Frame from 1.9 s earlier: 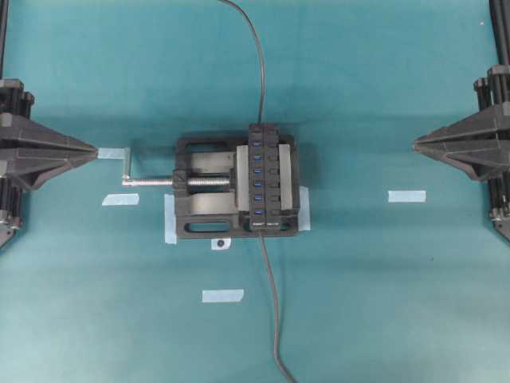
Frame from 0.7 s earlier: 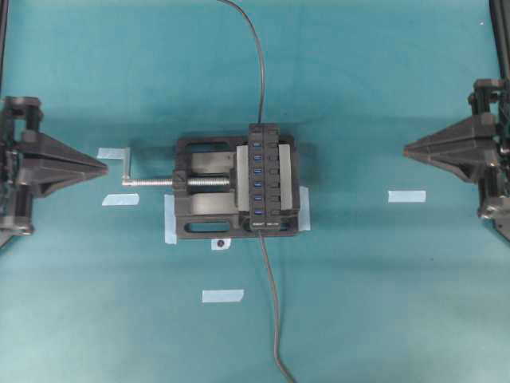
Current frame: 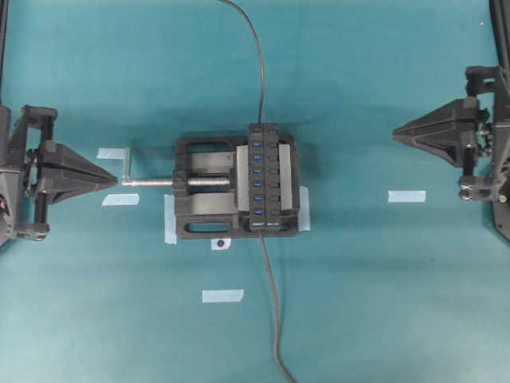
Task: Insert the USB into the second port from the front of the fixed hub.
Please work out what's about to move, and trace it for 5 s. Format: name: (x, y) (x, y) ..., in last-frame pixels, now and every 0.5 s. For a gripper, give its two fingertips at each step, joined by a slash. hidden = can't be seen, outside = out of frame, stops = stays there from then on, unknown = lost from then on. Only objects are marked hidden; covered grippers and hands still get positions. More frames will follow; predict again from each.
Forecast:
robot's left gripper: (108, 171)/(108, 174) (118, 172)/(118, 175) stops
robot's right gripper: (395, 135)/(395, 133) (372, 139)/(372, 138) (347, 129)/(348, 127) (318, 125)/(319, 123) (298, 124)/(298, 122) (284, 124)/(284, 123) (274, 123)/(274, 121) (274, 126)/(274, 121) (268, 145)/(272, 103) (257, 143)/(261, 101) (253, 142)/(257, 102)

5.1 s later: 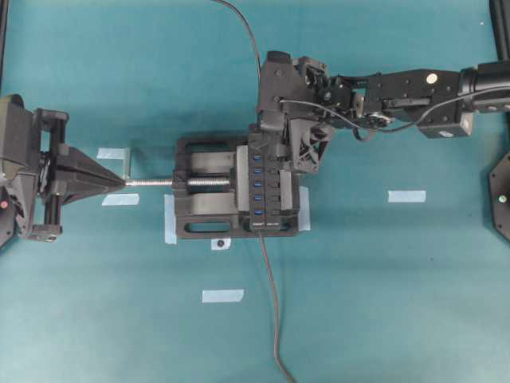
black USB plug with cable: (257, 129) (257, 129) (257, 129) (257, 135) (257, 140) (257, 146) (255, 161) (254, 173) (253, 182) (254, 190) (254, 192)
robot's right gripper: (253, 141)/(257, 102) (254, 129)/(256, 115) (254, 126)/(255, 121) (250, 124)/(251, 119) (251, 122)/(252, 117) (257, 141)/(257, 136) (257, 152)/(257, 147) (254, 169)/(254, 164) (253, 178)/(253, 173) (253, 185)/(254, 180) (254, 188)/(254, 183)

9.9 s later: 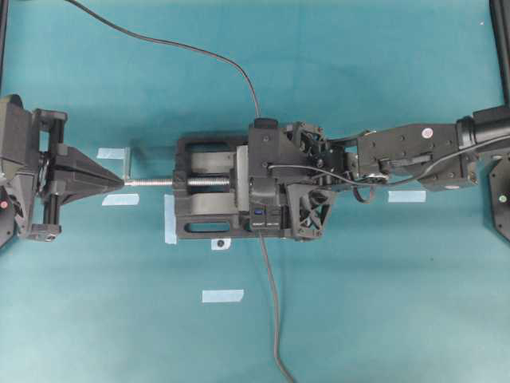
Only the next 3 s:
robot's right gripper: (261, 194)/(262, 190) (262, 195)/(262, 189) (263, 215)/(264, 173) (261, 214)/(263, 171) (271, 211)/(272, 166) (284, 209)/(285, 162) (288, 208)/(289, 162)

